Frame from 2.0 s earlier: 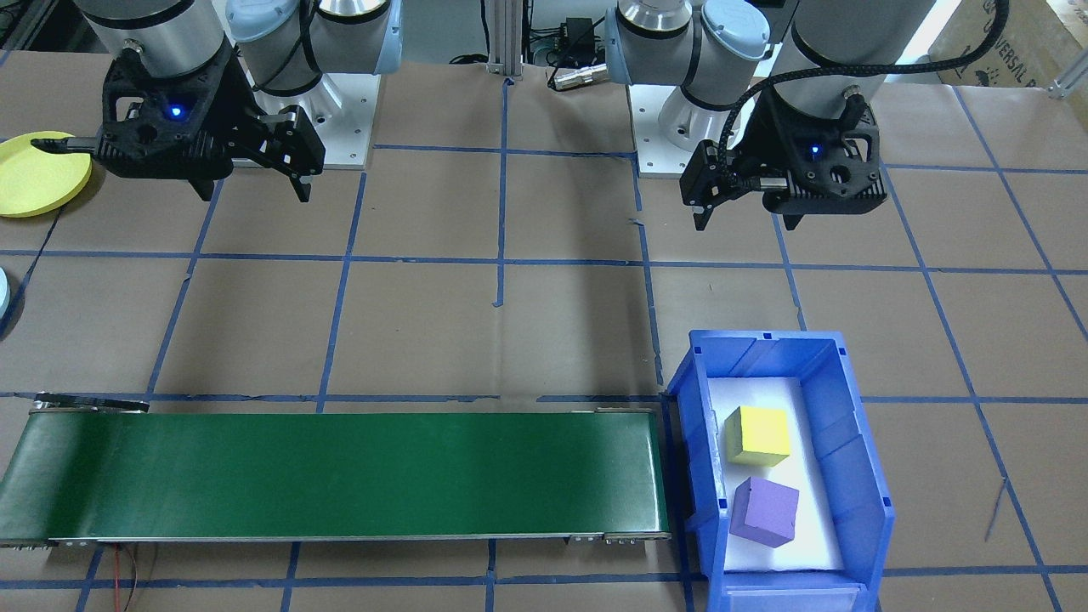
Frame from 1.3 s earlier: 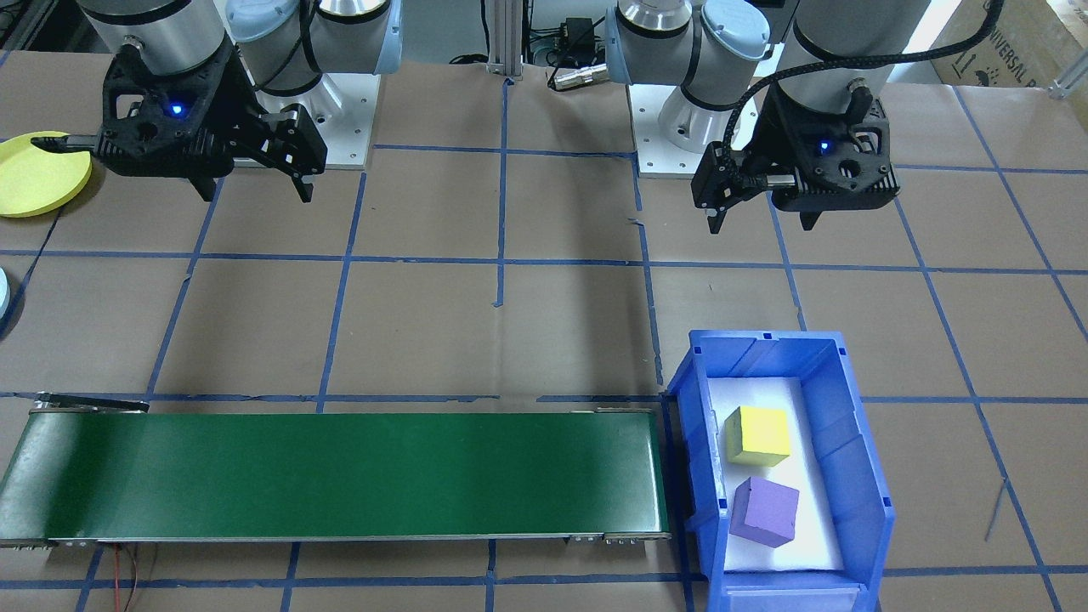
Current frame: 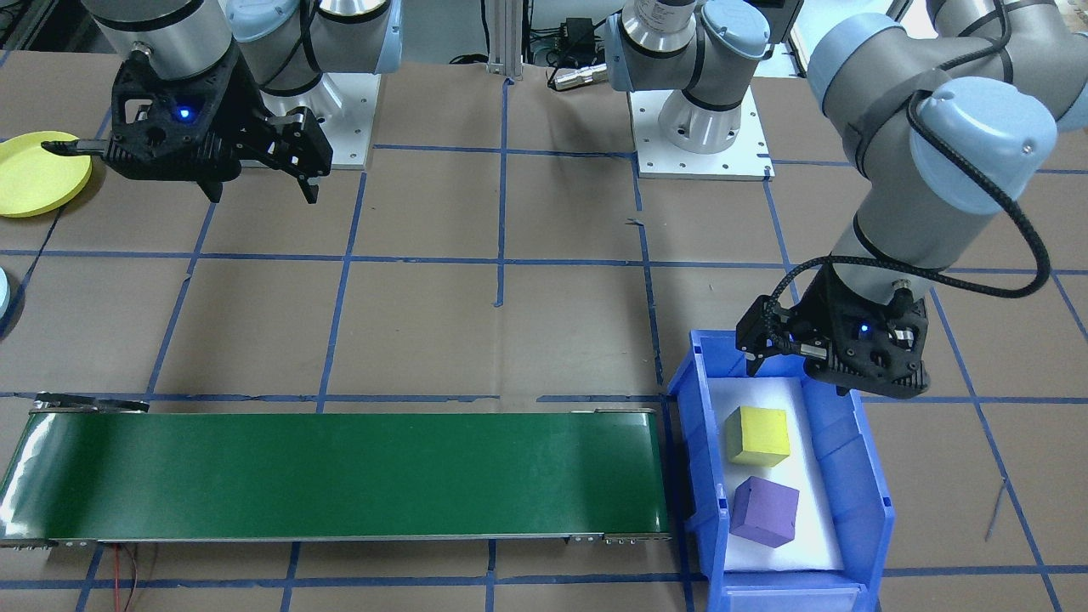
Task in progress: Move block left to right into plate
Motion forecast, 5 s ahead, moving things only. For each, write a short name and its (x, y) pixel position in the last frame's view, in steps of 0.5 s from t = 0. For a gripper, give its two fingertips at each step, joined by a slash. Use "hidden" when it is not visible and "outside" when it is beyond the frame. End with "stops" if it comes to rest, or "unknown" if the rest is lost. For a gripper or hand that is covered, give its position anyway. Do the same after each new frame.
yellow block: (758, 435) (758, 435) (758, 435) (758, 435) (759, 436) (758, 427) (754, 397) (722, 383) (629, 409) (611, 436) (594, 462)
right gripper: (751, 374)/(841, 393) (760, 391)/(837, 416) (756, 408)/(824, 433) (743, 423)/(806, 445) (733, 435)/(790, 453) (736, 423)/(788, 436) (737, 388)/(792, 394) (708, 370)/(763, 372) (614, 395)/(666, 400) (604, 411)/(665, 421) (594, 428)/(663, 441)

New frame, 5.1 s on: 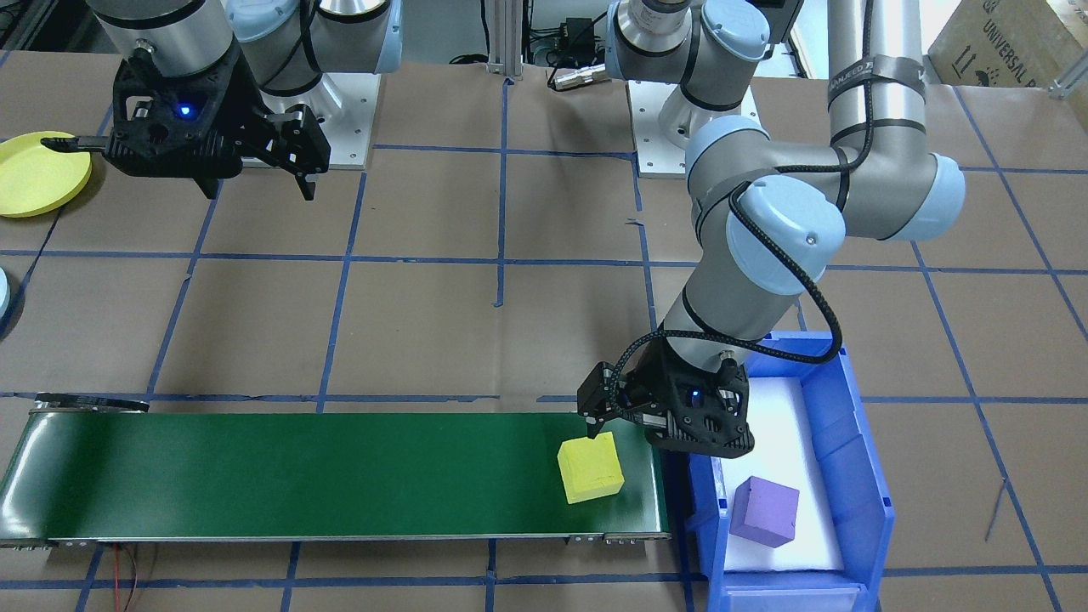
yellow block: (590, 468) (564, 468) (539, 468) (513, 468) (486, 468) (458, 468) (429, 468) (401, 468) (374, 468) (347, 468) (317, 468)
purple block: (763, 512) (763, 512) (763, 512) (763, 512) (763, 512) (763, 512) (763, 512) (763, 512) (763, 513) (767, 509) (784, 493)
left gripper: (309, 199)/(211, 199) (277, 213)/(179, 210) (245, 228)/(147, 221) (208, 281)/(114, 280) (169, 354)/(80, 363) (134, 403)/(49, 420) (109, 404)/(24, 424) (103, 405)/(17, 429) (99, 406)/(13, 433) (96, 409)/(9, 439) (91, 419)/(4, 448)
right gripper: (592, 432)/(663, 445) (664, 443)/(744, 461) (736, 454)/(825, 476) (760, 470)/(842, 495) (761, 489)/(826, 515) (760, 500)/(814, 529) (757, 495)/(810, 529) (751, 492)/(804, 525) (746, 489)/(797, 520) (746, 482)/(797, 510) (765, 462)/(819, 482)

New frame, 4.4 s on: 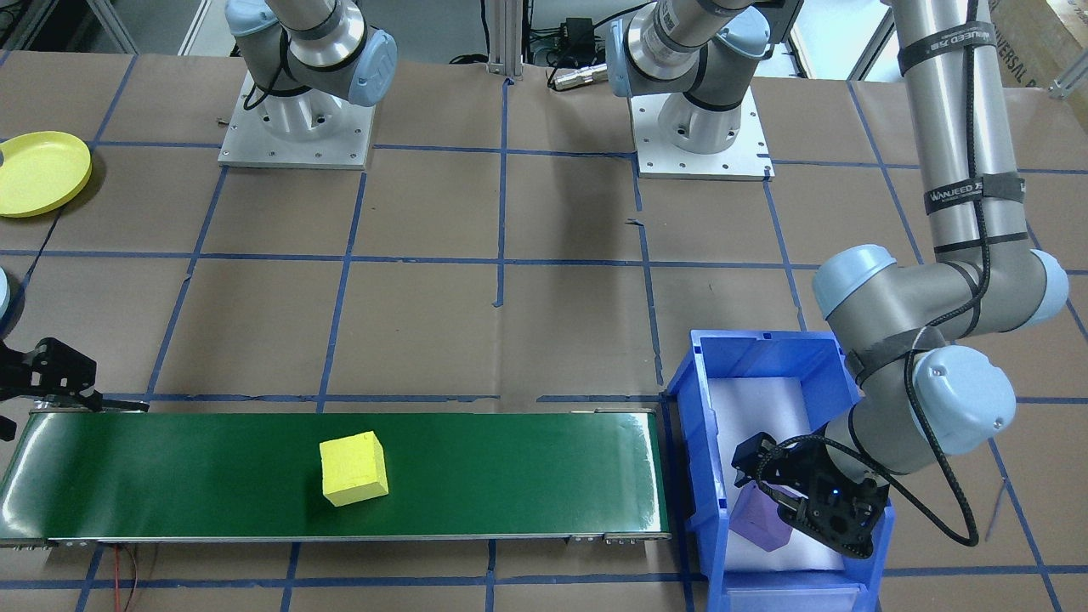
yellow block: (354, 468) (324, 468) (295, 468) (268, 468) (239, 468) (210, 468) (181, 468) (152, 468) (125, 468) (98, 469) hidden
purple block: (763, 513) (780, 497) (797, 480) (688, 442) (643, 440) (598, 437) (568, 436) (542, 436) (514, 436) (487, 437) (460, 437)
left gripper: (97, 406)/(10, 437) (92, 416)/(5, 446) (87, 426)/(0, 455) (92, 428)/(6, 460) (96, 440)/(11, 470) (99, 452)/(16, 480) (114, 460)/(38, 485) (122, 461)/(52, 483) (121, 460)/(56, 477) (119, 458)/(60, 471) outside
right gripper: (741, 486)/(792, 517) (760, 467)/(814, 488) (780, 448)/(836, 460) (668, 408)/(727, 416) (627, 410)/(682, 424) (585, 413)/(637, 433) (598, 385)/(678, 409) (635, 345)/(730, 368) (674, 304)/(769, 322) (714, 262)/(808, 276) (727, 251)/(819, 257)

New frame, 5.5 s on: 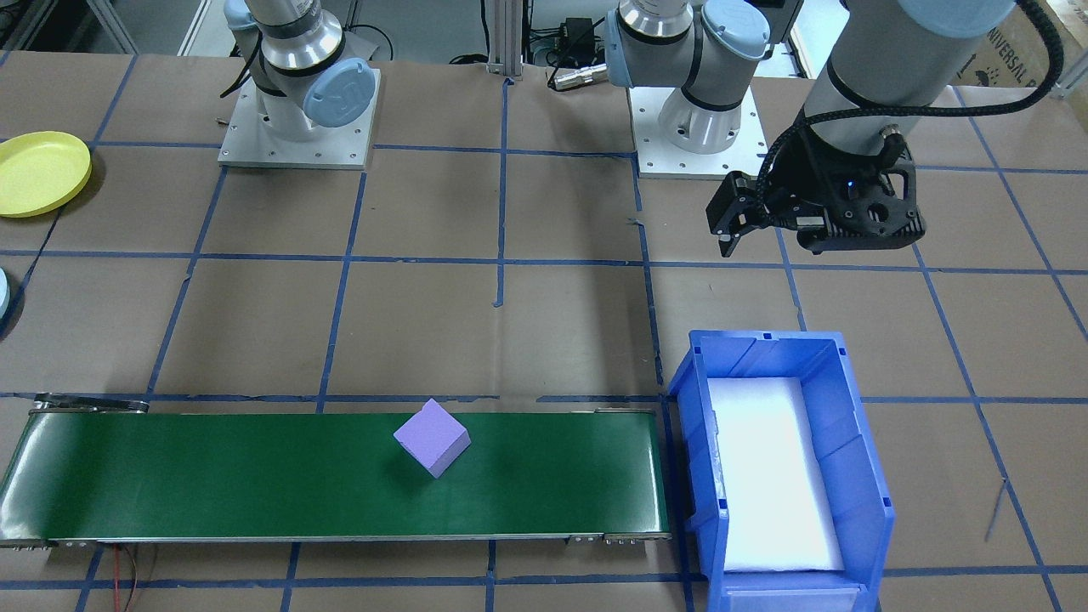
purple block: (432, 437) (405, 438) (377, 438) (350, 439) (324, 439) (297, 439) (269, 439) (241, 439) (213, 439) (189, 438) (166, 437)
left gripper: outside outside outside (19, 166)/(0, 172) (23, 225)/(2, 231) (28, 284)/(3, 291) (54, 356)/(19, 357) (100, 410)/(59, 400) (140, 439)/(102, 420) (163, 454)/(125, 427) (171, 457)/(130, 423)

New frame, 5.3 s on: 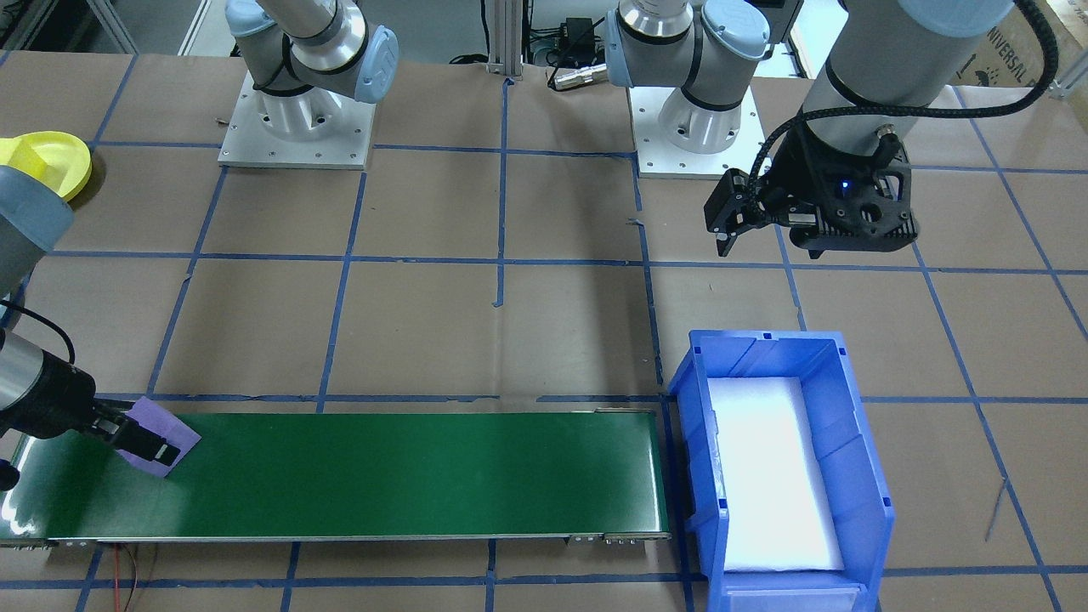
left gripper: (175, 459)/(133, 422) outside outside outside outside outside outside (109, 225)/(21, 216) (185, 216)/(92, 209) (261, 206)/(164, 203) (309, 201)/(209, 199)

